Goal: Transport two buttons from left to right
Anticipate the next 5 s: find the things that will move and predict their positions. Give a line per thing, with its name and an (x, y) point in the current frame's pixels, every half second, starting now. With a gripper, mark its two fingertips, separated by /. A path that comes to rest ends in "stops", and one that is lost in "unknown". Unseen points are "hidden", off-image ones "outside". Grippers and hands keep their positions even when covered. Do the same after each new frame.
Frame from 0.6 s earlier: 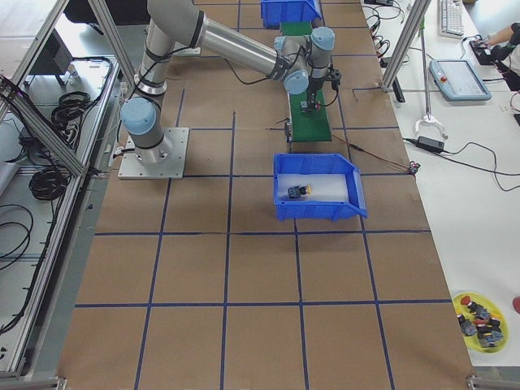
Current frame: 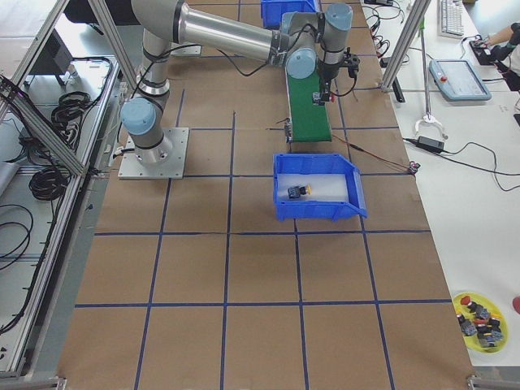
red-capped push button: (323, 98) (324, 127) (326, 155) (328, 183) (329, 186) stops
robot's right gripper: (321, 97)/(322, 105) (329, 131)/(332, 141) (330, 171)/(334, 182) (326, 181)/(329, 191) (328, 186)/(331, 195) (328, 185)/(331, 195) (329, 180)/(333, 193) (333, 160)/(339, 180) (317, 108)/(323, 128) (297, 54)/(299, 71) (283, 45)/(285, 61)

